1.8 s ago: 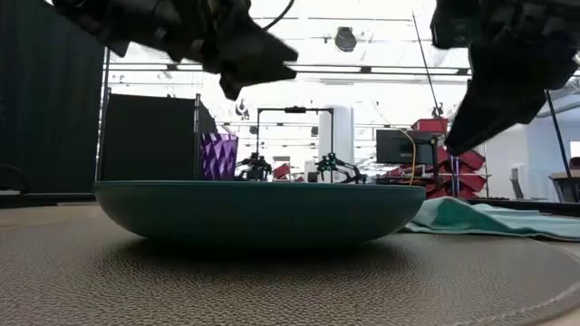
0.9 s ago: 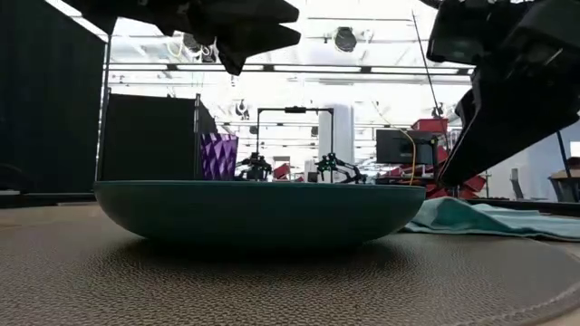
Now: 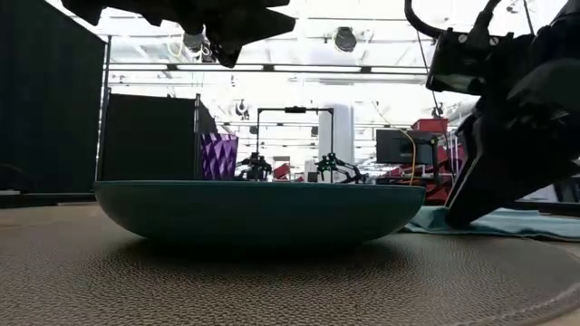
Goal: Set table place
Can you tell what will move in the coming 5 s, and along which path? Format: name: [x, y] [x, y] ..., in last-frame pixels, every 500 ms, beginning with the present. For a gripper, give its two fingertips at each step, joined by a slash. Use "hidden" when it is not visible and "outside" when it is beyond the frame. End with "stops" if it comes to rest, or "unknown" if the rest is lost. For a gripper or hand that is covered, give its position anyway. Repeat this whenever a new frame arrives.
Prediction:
teal cloth napkin: [485, 222] [475, 213] [466, 205] [467, 208] [471, 215] [477, 215] [492, 217] [498, 217] stops
left gripper: [295, 24]/[289, 1] [303, 36]/[299, 11] [311, 47]/[309, 21] [316, 40]/[314, 13] [317, 28]/[313, 1] [317, 27]/[312, 0] [317, 27]/[312, 0] [314, 22]/[312, 10] [312, 16]/[312, 10] stops
right gripper: [446, 217]/[457, 226] [443, 190]/[452, 198] [440, 163]/[448, 169] [450, 156]/[457, 162] [503, 186]/[511, 191] [558, 208]/[569, 213] [544, 169]/[556, 175] [529, 153]/[541, 158] [513, 195]/[541, 225] [506, 198]/[533, 221] [498, 196]/[512, 210]

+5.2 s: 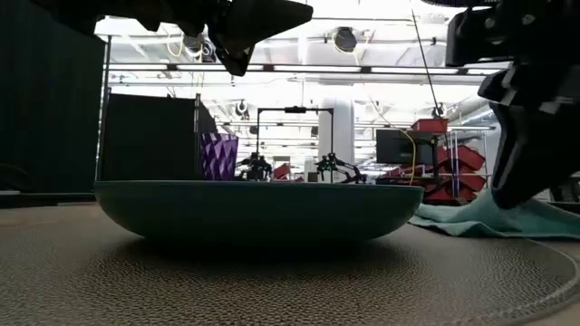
teal cloth napkin: [497, 217] [506, 211] [517, 210] [513, 213] [500, 217] [487, 220] stops
left gripper: [312, 15]/[312, 9] [312, 15]/[312, 9] [312, 16]/[312, 10] [312, 16]/[312, 10] [312, 16]/[312, 10] [312, 16]/[312, 10] [333, 23]/[331, 6] [358, 31]/[355, 2] [388, 50]/[392, 8] [378, 63]/[384, 32] [369, 90]/[377, 68]
right gripper: [494, 197]/[503, 207] [511, 175]/[523, 185] [549, 169]/[562, 177] [539, 174]/[550, 183] [496, 180]/[505, 188] [453, 185]/[460, 193] outside outside outside outside outside

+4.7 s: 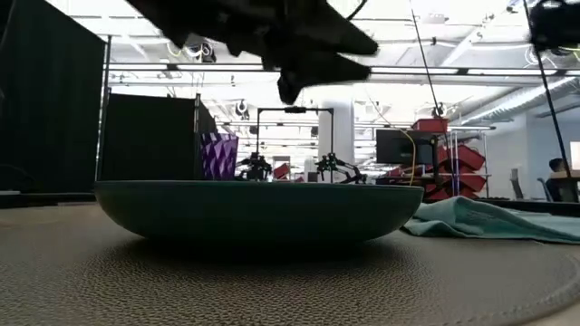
left gripper: [370, 72]/[377, 48] [369, 101]/[377, 82] [368, 130]/[377, 115] [370, 155]/[379, 144] [375, 170]/[388, 160] [378, 180]/[391, 170] [379, 182]/[391, 171] [372, 175]/[384, 164] [349, 170]/[361, 162] [317, 178]/[328, 174] [313, 185]/[321, 182]
right gripper: outside outside outside [461, 158]/[480, 156] [461, 185]/[481, 184] [458, 202]/[477, 201] [440, 206]/[459, 208] [421, 195]/[438, 196] [415, 181]/[431, 180] [418, 176]/[433, 174] [421, 182]/[436, 182]

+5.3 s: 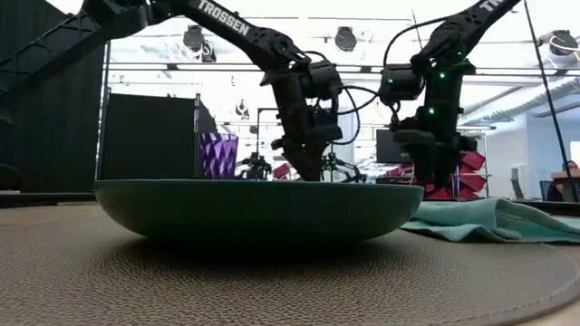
left gripper: [313, 187]/[319, 185] [314, 189]/[319, 187] [308, 189]/[314, 187] [307, 184]/[317, 181] [301, 186]/[311, 184] [302, 188]/[312, 187] [301, 188]/[311, 187] [297, 190]/[309, 187] [293, 191]/[306, 187] stops
right gripper: [423, 188]/[439, 188] [421, 204]/[430, 203] [389, 205]/[399, 206] [390, 202]/[404, 205] [384, 190]/[400, 194] [374, 166]/[390, 171] [376, 165]/[392, 169] [374, 162]/[390, 167] [370, 159]/[382, 164] [377, 195]/[390, 198] [365, 203]/[379, 206]
third black gripper: outside outside outside outside [296, 38]/[319, 11] [385, 83]/[377, 53] [324, 141]/[290, 65] [249, 195]/[222, 128] [244, 204]/[217, 134] [247, 202]/[219, 132] [236, 196]/[208, 125]

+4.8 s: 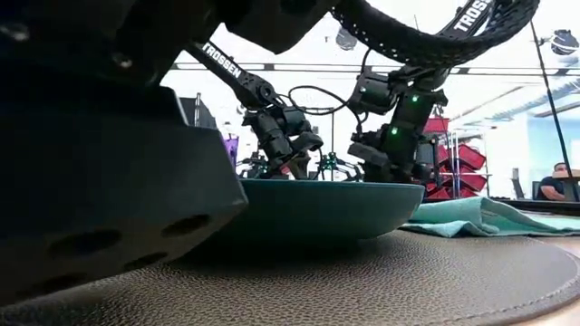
left gripper: [293, 191]/[306, 187] [290, 192]/[304, 188] [286, 194]/[300, 190] [283, 195]/[295, 191] [280, 194]/[294, 190] [279, 195]/[292, 192] stops
right gripper: [369, 206]/[383, 209] [359, 198]/[373, 201] [363, 201]/[378, 204] [369, 202]/[384, 205] [371, 202]/[386, 205] [372, 203]/[386, 206] [369, 201]/[383, 203] [367, 199]/[382, 202] [360, 195]/[373, 197] [368, 199]/[382, 202] [365, 197]/[379, 200]
third black gripper: [247, 202]/[219, 132] [219, 188]/[192, 114] [181, 169]/[164, 89] [142, 153]/[129, 74] [112, 169]/[104, 86] [63, 197]/[65, 116] [27, 194]/[27, 122] [19, 201]/[19, 131] [26, 213]/[27, 139] [35, 213]/[36, 135] [41, 223]/[40, 143]

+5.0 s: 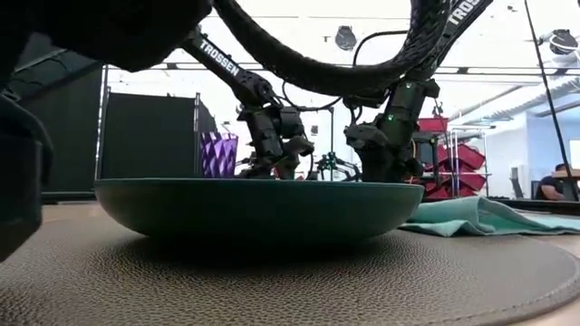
right gripper: [365, 197]/[379, 200] [381, 182]/[391, 185] [402, 184]/[410, 187] [417, 205]/[425, 205] [408, 207]/[417, 208] [401, 207]/[410, 208] [391, 200]/[400, 201] [367, 184]/[375, 183] [357, 183]/[371, 184] [355, 194]/[374, 196] [352, 200]/[370, 203]
third black gripper: [41, 223]/[40, 143] [42, 222]/[42, 143] [44, 220]/[43, 141] [48, 219]/[47, 139] [53, 219]/[53, 141] [74, 211]/[69, 132] [107, 188]/[97, 103] [126, 161]/[115, 70] [139, 151]/[126, 58] [145, 151]/[131, 59] [148, 150]/[133, 59]

